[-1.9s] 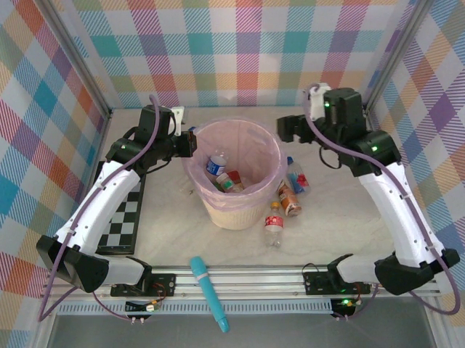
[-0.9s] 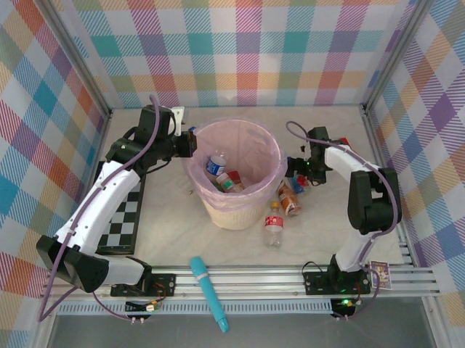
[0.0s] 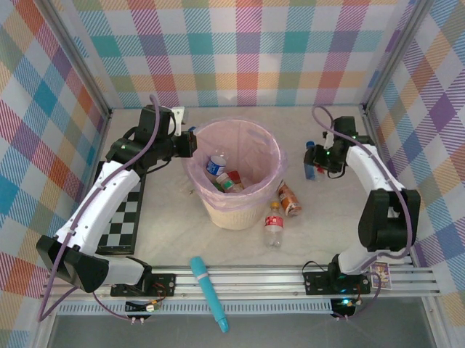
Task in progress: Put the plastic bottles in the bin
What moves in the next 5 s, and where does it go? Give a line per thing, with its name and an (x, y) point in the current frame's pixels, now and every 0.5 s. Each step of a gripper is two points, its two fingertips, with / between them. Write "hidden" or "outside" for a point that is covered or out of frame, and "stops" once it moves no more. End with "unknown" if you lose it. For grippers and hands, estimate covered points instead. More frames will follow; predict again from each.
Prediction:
blue-capped bottle with blue and red label: (313, 162) (310, 121) (278, 140) (245, 159) (240, 165) (247, 172) (250, 175) stops
robot's right gripper: (307, 161)/(320, 166) (305, 123)/(316, 125) (246, 142)/(256, 138) (233, 166)/(245, 161) (230, 178)/(249, 168) (226, 151)/(250, 137) (293, 128)/(322, 123) (294, 181)/(316, 185) (286, 199)/(305, 204) (284, 200)/(300, 205) (288, 200)/(300, 204)

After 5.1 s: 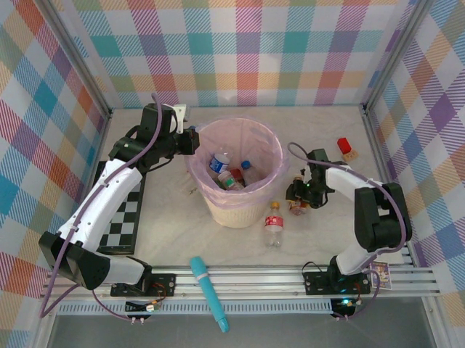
brown coffee bottle: (298, 196) (313, 158) (297, 130) (261, 139) (248, 156) (248, 166) (248, 173) stops
robot's right gripper: (289, 200)/(302, 204) (305, 169)/(318, 173) (300, 130)/(313, 132) (244, 155)/(257, 152) (243, 177)/(257, 173) (234, 180)/(258, 172) (238, 152)/(263, 143) (303, 167)/(328, 173) (289, 226)/(307, 237) (275, 229)/(290, 241) (267, 227)/(281, 237)

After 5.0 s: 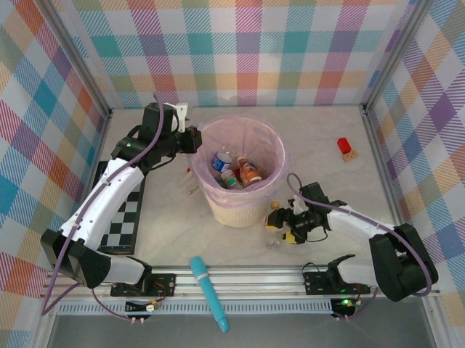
brown coffee bottle: (248, 173) (248, 173) (248, 173) (250, 173) (254, 172) (259, 171) stops
yellow-capped bottle with red label: (274, 225) (280, 222) (304, 193) (316, 150) (261, 132) (245, 158) (243, 175) (246, 178) stops
robot's left gripper: (200, 137)/(201, 137) (200, 137)/(201, 137) (200, 137)/(201, 137) (200, 137)/(201, 137) (208, 138)/(208, 138) (209, 138)/(209, 138) (206, 142)/(208, 143) (199, 145)/(218, 149) (168, 115)/(195, 115) (170, 134)/(191, 130) (175, 140)/(194, 137)
robot's right gripper: (266, 227)/(281, 237) (272, 226)/(283, 233) (294, 202)/(306, 207) (321, 153)/(337, 155) (247, 147)/(260, 141) (238, 172)/(252, 164) (232, 179)/(254, 167) (236, 149)/(261, 137) (265, 127)/(292, 122) (283, 152)/(309, 152) (284, 162)/(309, 163)

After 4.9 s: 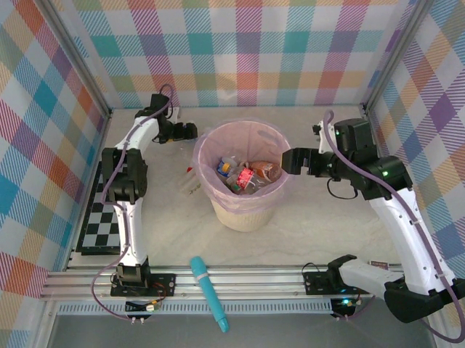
white-capped water bottle with blue label: (184, 135) (184, 134) (171, 106) (182, 84) (228, 105) (254, 144) (251, 148) (249, 152) (249, 153) (248, 155) (245, 156)
robot's left gripper: (174, 139)/(194, 136) (176, 145)/(189, 143) (173, 137)/(184, 135) (162, 89)/(176, 89) (230, 105)/(244, 112) (240, 157)/(252, 166) (238, 159)/(255, 174) (228, 140)/(251, 158) (132, 119)/(163, 121) (159, 170)/(181, 163) (180, 176)/(203, 176)
robot's right gripper: (284, 160)/(309, 161) (284, 165)/(309, 166) (289, 162)/(314, 164) (295, 153)/(321, 159) (295, 156)/(319, 162) (299, 156)/(324, 163) (300, 156)/(324, 163) (296, 157)/(319, 164) (293, 157)/(315, 164) stops

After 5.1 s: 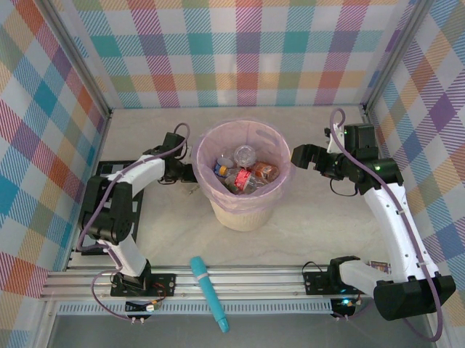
yellow-capped bottle with red label: (243, 180) (243, 180) (243, 180) (243, 180) (243, 180) (243, 180) (243, 180) (244, 177) (244, 174) (244, 170) (243, 170)
white-capped water bottle with blue label: (245, 157) (245, 157) (245, 157) (245, 157) (245, 157) (245, 157) (245, 157) (246, 154) (248, 150) (250, 146) (250, 146)
clear bottle with green neck band: (192, 180) (192, 177) (185, 160) (179, 128) (220, 125) (245, 146) (248, 166) (248, 174) (248, 179) (248, 183) (248, 183)
clear bottle with red cap: (200, 152) (198, 149) (193, 143) (189, 141) (188, 141) hidden hidden hidden hidden (188, 141) (188, 141)
robot's left gripper: (180, 177)/(203, 177) (184, 178)/(199, 179) (178, 164)/(192, 164) (156, 136)/(171, 135) (205, 126)/(218, 130) (231, 150)/(242, 159) (231, 167)/(241, 176) (234, 158)/(249, 174) (239, 170)/(249, 179) (237, 172)/(250, 183) (207, 132)/(226, 140)
robot's right gripper: (293, 157)/(315, 164) (293, 157)/(315, 165) (293, 156)/(316, 164) (292, 153)/(315, 160) (292, 152)/(314, 160) (293, 152)/(315, 159) (293, 152)/(315, 159) (292, 146)/(315, 153) (292, 146)/(314, 153) (291, 145)/(312, 152) (287, 136)/(309, 145)

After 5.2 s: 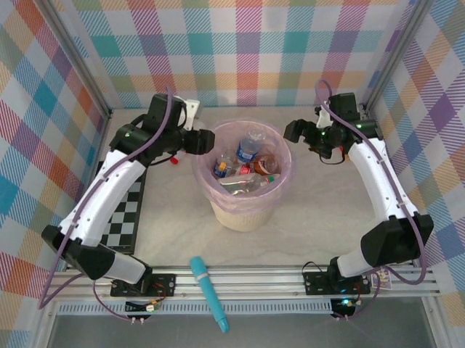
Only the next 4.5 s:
bin with pink liner: (243, 174) (243, 174) (225, 172) (198, 175) (191, 176) (197, 178) (201, 177) stops
brown coffee bottle: (262, 166) (262, 166) (246, 159) (218, 161) (211, 161) (219, 165) stops
yellow-capped bottle with red label: (243, 170) (243, 170) (224, 169) (198, 173) (191, 174) (198, 175) stops
white-capped water bottle with blue label: (250, 146) (249, 146) (226, 144) (196, 148) (188, 149) (198, 150) stops
clear bottle with green neck band: (248, 183) (248, 183) (225, 181) (202, 186) (195, 186) (199, 189) (204, 188) stops
clear square bottle with cream label: hidden hidden hidden (255, 149) (256, 150) (259, 151) (260, 146) (263, 138) (266, 129) (254, 102)
small bottle with white and orange label: hidden hidden (245, 130) (244, 129) (242, 125) (238, 118) (236, 116) (239, 118) (241, 120) (243, 122)
robot's left gripper: (194, 136)/(211, 140) (203, 147)/(210, 148) (184, 151)/(185, 151) (148, 163)/(150, 162) (147, 162)/(148, 162) (158, 158)/(160, 157) (157, 154)/(178, 151) (148, 130)/(170, 127) (163, 120)/(184, 117) (185, 98)/(203, 92)
robot's right gripper: (287, 136)/(309, 147) (290, 140)/(310, 152) (271, 160)/(293, 165) (259, 161)/(280, 164) (265, 169)/(282, 169) (279, 168)/(298, 167) (266, 163)/(286, 159) (267, 161)/(279, 158) (274, 147)/(286, 144) (267, 126)/(279, 121)

